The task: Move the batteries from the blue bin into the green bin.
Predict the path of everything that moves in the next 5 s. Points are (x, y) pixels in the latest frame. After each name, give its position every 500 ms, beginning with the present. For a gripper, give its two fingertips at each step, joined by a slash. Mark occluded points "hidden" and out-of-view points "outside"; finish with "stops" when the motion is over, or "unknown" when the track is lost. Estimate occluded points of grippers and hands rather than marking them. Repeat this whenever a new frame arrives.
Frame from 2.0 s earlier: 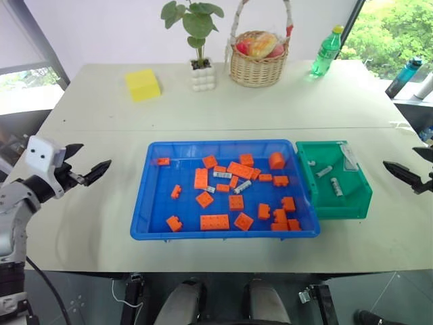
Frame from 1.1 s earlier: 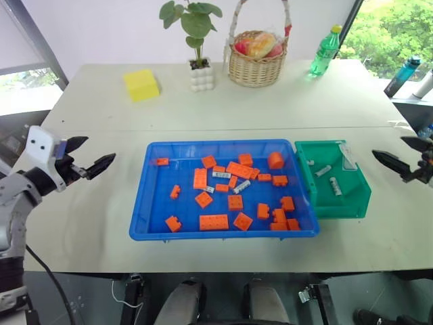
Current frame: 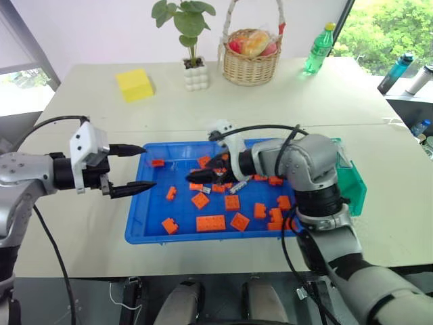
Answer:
grey battery: (202, 189) (198, 190) (198, 190) (194, 190) (195, 190) (195, 190) (195, 189) (196, 189) (196, 188) (242, 189) (299, 191)
long orange brick: (196, 179) (192, 180) (192, 180) (180, 178) (177, 177) (177, 177) (177, 177) (177, 177) (177, 177) (180, 176) (183, 175)
left gripper: (147, 150)/(157, 183) (150, 149)/(160, 182) (150, 149)/(160, 182) (151, 143)/(162, 176) (150, 143)/(161, 176) (153, 148)/(163, 181) (155, 147)/(165, 181) (157, 146)/(167, 180) (159, 146)/(168, 181) (164, 150)/(173, 186) (169, 153)/(177, 190)
right gripper: (204, 165)/(185, 178) (197, 174)/(190, 180) (185, 169)/(181, 173) (189, 166)/(181, 171) (190, 160)/(184, 164) (189, 176)/(184, 193) (190, 179)/(187, 193) (192, 182)/(189, 193) (194, 183)/(191, 191) (248, 170)/(239, 178) (316, 154)/(297, 162)

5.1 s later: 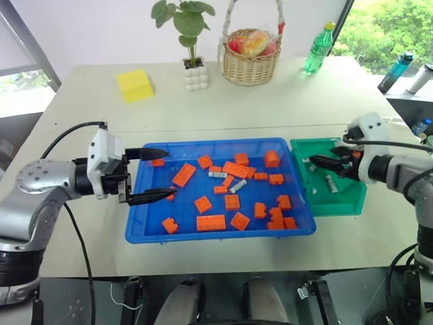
grey battery: (217, 175) (216, 175) (215, 175) (214, 175) (214, 174) (214, 169) (214, 169) (210, 172) (206, 175) (203, 177) (202, 177)
left gripper: (170, 154)/(177, 190) (171, 155)/(178, 192) (167, 154)/(175, 191) (167, 151)/(176, 188) (169, 148)/(178, 184) (168, 146)/(177, 182) (167, 142)/(177, 177) (167, 141)/(177, 176) (167, 140)/(177, 175) (166, 138)/(177, 174) (166, 135)/(176, 171)
right gripper: (329, 150)/(309, 158) (231, 146)/(220, 165) (217, 165)/(209, 183) (216, 167)/(210, 181) (215, 169)/(210, 180) (218, 165)/(210, 182) (220, 161)/(209, 182) (216, 165)/(207, 181) (211, 169)/(205, 180) (207, 172)/(203, 179) (206, 173)/(202, 179)

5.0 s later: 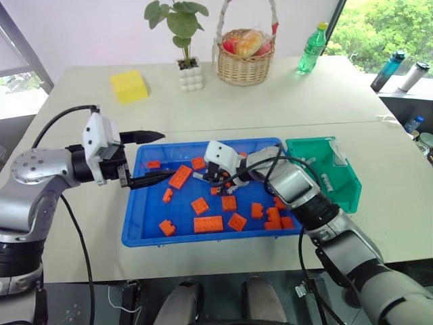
grey battery: (202, 177) (199, 178) (253, 172) (320, 164) (319, 182) (318, 182) (319, 182) (319, 182) hidden (320, 182) (320, 182)
grey battery: (235, 187) (234, 187) (236, 187) (238, 186) (238, 186) (237, 186) (238, 187) (238, 187) (239, 187) (242, 182) (269, 182)
left gripper: (166, 135)/(176, 171) (166, 135)/(177, 171) (171, 137)/(180, 173) (177, 140)/(185, 175) (180, 143)/(187, 179) (182, 148)/(189, 184) (175, 146)/(184, 182) (175, 142)/(185, 178) stops
right gripper: (206, 173)/(202, 179) (205, 175)/(202, 183) (258, 170)/(252, 177) (326, 163)/(317, 169) (279, 129)/(267, 155) (247, 165)/(245, 193) (235, 174)/(244, 200) (233, 174)/(243, 202) (236, 178)/(245, 204) (242, 177)/(244, 191) (274, 167)/(267, 177)

